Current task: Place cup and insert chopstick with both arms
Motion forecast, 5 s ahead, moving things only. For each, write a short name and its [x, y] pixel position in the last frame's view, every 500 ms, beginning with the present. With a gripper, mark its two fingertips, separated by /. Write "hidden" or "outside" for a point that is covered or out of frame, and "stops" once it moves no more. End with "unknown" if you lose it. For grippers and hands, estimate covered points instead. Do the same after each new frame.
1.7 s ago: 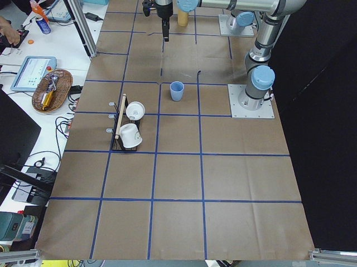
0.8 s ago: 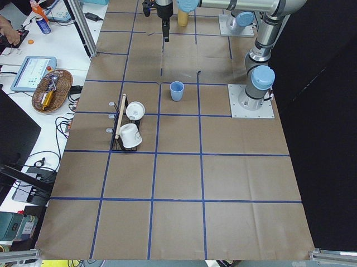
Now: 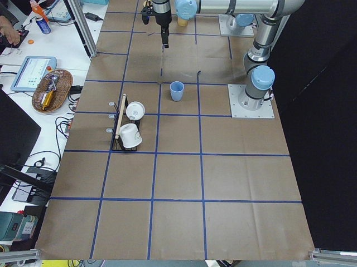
light blue cup: [177, 91] [177, 91] [177, 91] [177, 91] [177, 91] [176, 90] [173, 86] [168, 77] [163, 65] [161, 58] [160, 53]
left gripper: [166, 48]/[166, 45] [169, 61]/[169, 57] [172, 74]/[171, 70] [175, 87]/[174, 82] [175, 87]/[174, 83] [174, 86]/[174, 83] [172, 81]/[171, 78] [168, 71]/[168, 69] [162, 59]/[162, 56] [160, 52]/[160, 50] [159, 47]/[159, 45]

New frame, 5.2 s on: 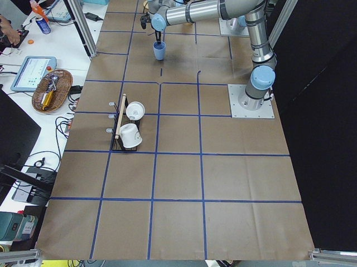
pink chopstick: hidden hidden hidden hidden hidden hidden [164, 18] [163, 23] [162, 27] [163, 32] [164, 38]
left gripper: [159, 45]/[159, 43] [160, 45]/[160, 42] [160, 44]/[160, 42] [161, 44]/[161, 41] [164, 41]/[164, 38] [167, 38]/[166, 35] [170, 36]/[169, 32] [170, 37]/[169, 34] stops
right gripper: outside outside outside outside outside outside [165, 11]/[165, 10] [164, 14]/[164, 12] [164, 17]/[164, 15] stops

